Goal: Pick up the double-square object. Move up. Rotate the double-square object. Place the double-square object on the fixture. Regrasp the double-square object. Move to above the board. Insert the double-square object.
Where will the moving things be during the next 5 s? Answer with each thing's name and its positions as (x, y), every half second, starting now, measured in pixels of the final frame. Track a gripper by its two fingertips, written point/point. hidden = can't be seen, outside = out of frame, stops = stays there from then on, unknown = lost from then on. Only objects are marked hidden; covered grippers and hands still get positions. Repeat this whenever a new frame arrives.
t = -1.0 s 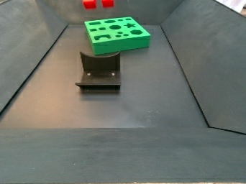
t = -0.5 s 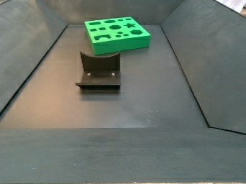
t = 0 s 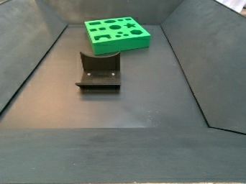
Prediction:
red double-square object: hidden hidden hidden hidden hidden hidden hidden hidden (100, 0) (98, 3) (94, 7)
gripper: outside outside outside outside outside outside outside outside outside outside (87, 0)/outside

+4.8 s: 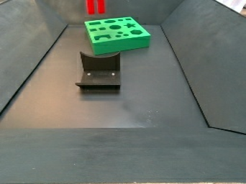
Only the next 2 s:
red double-square object: (96, 5) (91, 9) (94, 15) (98, 22) (101, 28)
gripper: outside (86, 5)/(95, 4) (89, 13)/(98, 13) (95, 18)/(104, 17) (96, 27)/(105, 26)

